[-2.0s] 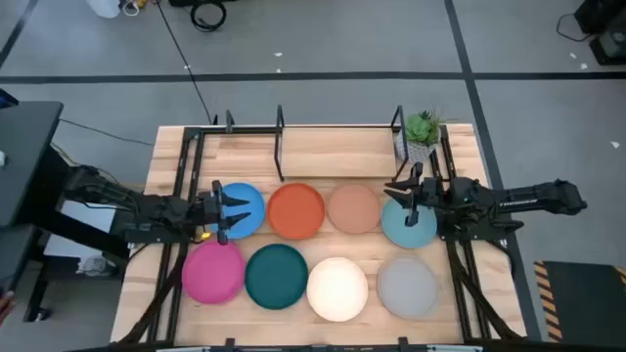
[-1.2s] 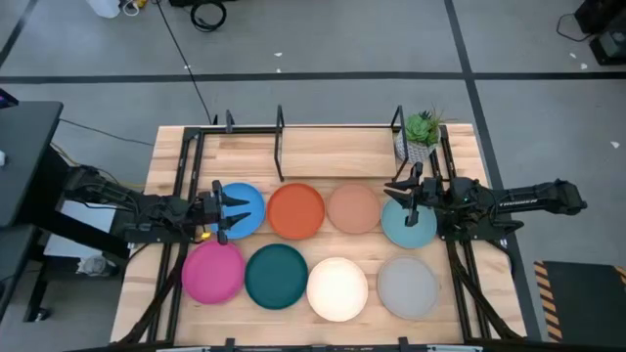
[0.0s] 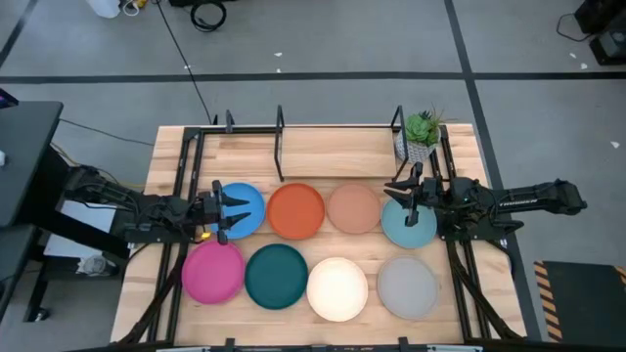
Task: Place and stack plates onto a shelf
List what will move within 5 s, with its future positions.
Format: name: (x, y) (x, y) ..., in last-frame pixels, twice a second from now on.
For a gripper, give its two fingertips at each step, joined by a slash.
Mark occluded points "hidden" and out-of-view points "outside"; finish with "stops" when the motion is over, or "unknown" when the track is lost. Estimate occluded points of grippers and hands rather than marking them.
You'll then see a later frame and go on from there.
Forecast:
orange plate: (295, 211) (295, 211) (295, 211) (295, 211) (295, 211) (295, 211) (295, 212) (295, 214) (303, 202) (311, 169) (306, 150)
robot's right gripper: (383, 189)/(384, 185) (385, 187)/(385, 183) (373, 197)/(374, 193) (346, 219)/(346, 214) (321, 232)/(317, 222) (315, 236)/(311, 228) (316, 233)/(313, 230) (315, 236)/(314, 235) (317, 228)/(317, 228) (322, 193)/(322, 192) (313, 175)/(313, 174)

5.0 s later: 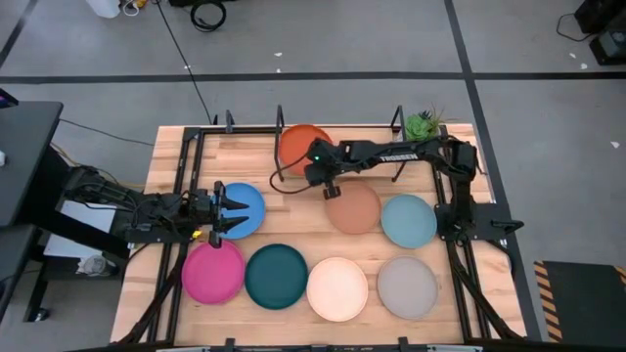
blue plate: (237, 210) (237, 210) (237, 210) (237, 210) (237, 210) (237, 210) (237, 210) (237, 210) (236, 208) (239, 210) (257, 229)
robot's left gripper: (249, 207)/(249, 217) (249, 206)/(249, 216) (249, 206)/(249, 216) (249, 206)/(249, 216) (249, 206)/(249, 216) (250, 205)/(250, 215) (249, 213)/(250, 222) (249, 224)/(252, 232) (247, 225)/(251, 233) (242, 230)/(242, 230) (252, 252)/(251, 252)
robot's right gripper: (313, 175)/(313, 174) (313, 177)/(313, 176) (315, 176)/(315, 175) (311, 189)/(309, 182) (305, 239)/(302, 232) (298, 243)/(296, 236) (299, 227)/(297, 220) (307, 221)/(304, 214) (308, 223)/(306, 217) (309, 223)/(306, 217) (317, 225)/(314, 219)

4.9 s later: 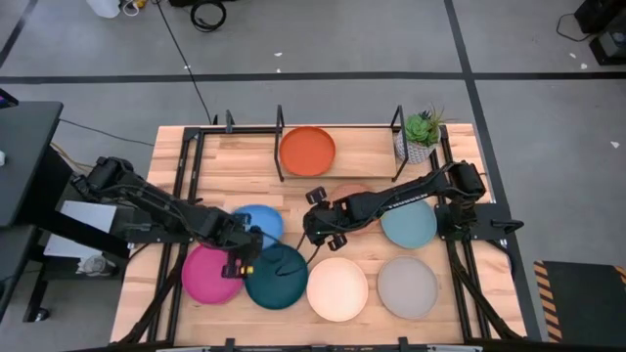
blue plate: (254, 230) (270, 224) (282, 220) (287, 219) (294, 217) (305, 210) (311, 177) (311, 156) (307, 150) stops
robot's left gripper: (249, 252)/(249, 252) (264, 249)/(264, 249) (271, 247)/(271, 248) (274, 244)/(273, 245) (278, 227)/(275, 239) (265, 233)/(264, 245) (262, 228)/(263, 239) stops
robot's right gripper: (316, 222)/(313, 215) (311, 234)/(308, 227) (309, 237)/(305, 230) (309, 235)/(308, 235) (311, 234)/(310, 232) (324, 232)/(323, 231) (326, 201)/(325, 200) (320, 174)/(320, 173) (320, 166)/(320, 165) (320, 170)/(319, 167) (321, 172)/(318, 167)

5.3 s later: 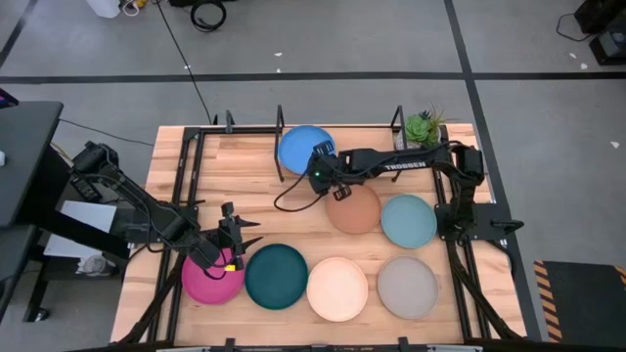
salmon plate: (354, 208) (354, 208) (354, 208) (352, 209) (347, 210) (346, 206) (360, 183) (364, 168) (362, 162) (360, 156) (359, 154)
robot's left gripper: (261, 225)/(263, 237) (261, 226)/(262, 238) (260, 226)/(262, 238) (260, 226)/(262, 238) (259, 226)/(261, 237) (259, 226)/(261, 237) (259, 226)/(261, 237) (258, 226)/(260, 238) (258, 226)/(260, 238) (258, 226)/(260, 238) (254, 214)/(257, 225)
robot's right gripper: (325, 172)/(323, 167) (328, 208)/(327, 201) (341, 230)/(342, 220) (353, 238)/(353, 230) (355, 236)/(355, 236) (351, 231)/(351, 230) (361, 211)/(361, 211) (363, 193)/(363, 192) (361, 178)/(361, 178) (357, 178)/(357, 176) (359, 191)/(359, 188)

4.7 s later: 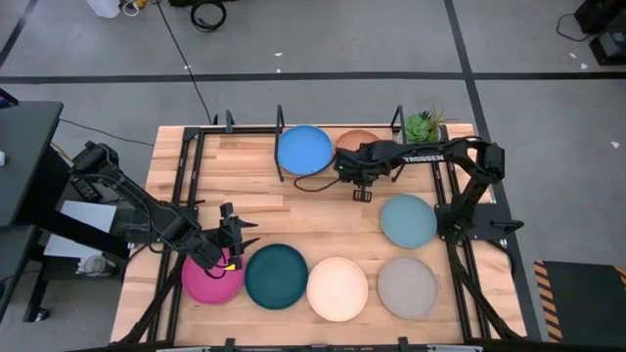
light teal plate: (409, 221) (409, 221) (409, 221) (399, 219) (387, 216) (365, 201) (357, 177) (358, 157) stops
robot's left gripper: (258, 226)/(260, 238) (253, 211)/(257, 221) stops
robot's right gripper: (360, 178)/(360, 176) (360, 205)/(360, 202) (383, 233)/(386, 226) (390, 239)/(393, 233) (384, 239)/(384, 239) (366, 238)/(366, 238) (361, 204)/(360, 203) (360, 184)/(360, 184) (363, 176)/(363, 175) (360, 175)/(360, 173) (358, 185)/(358, 182)

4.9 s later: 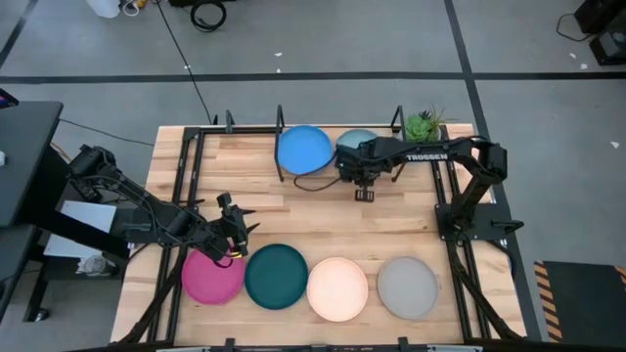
gray plate: (408, 287) (408, 287) (408, 287) (408, 287) (408, 287) (408, 287) (408, 286) (408, 286) (403, 274) (377, 227) (353, 186)
robot's left gripper: (256, 212)/(260, 223) (256, 212)/(260, 223) (261, 211)/(264, 222) (275, 202)/(277, 214) (283, 187)/(285, 199) (284, 183)/(286, 195) (284, 183)/(286, 195) (284, 183)/(286, 195) (284, 190)/(286, 202) (282, 217)/(282, 230) (281, 224)/(280, 236)
robot's right gripper: (360, 179)/(360, 176) (351, 214)/(351, 211) (353, 250)/(354, 247) (368, 283)/(370, 280) (377, 313)/(381, 309) (387, 313)/(392, 308) (394, 314)/(398, 310) (398, 315)/(400, 313) (394, 302)/(394, 301) (380, 256)/(380, 256) (360, 216)/(360, 215)

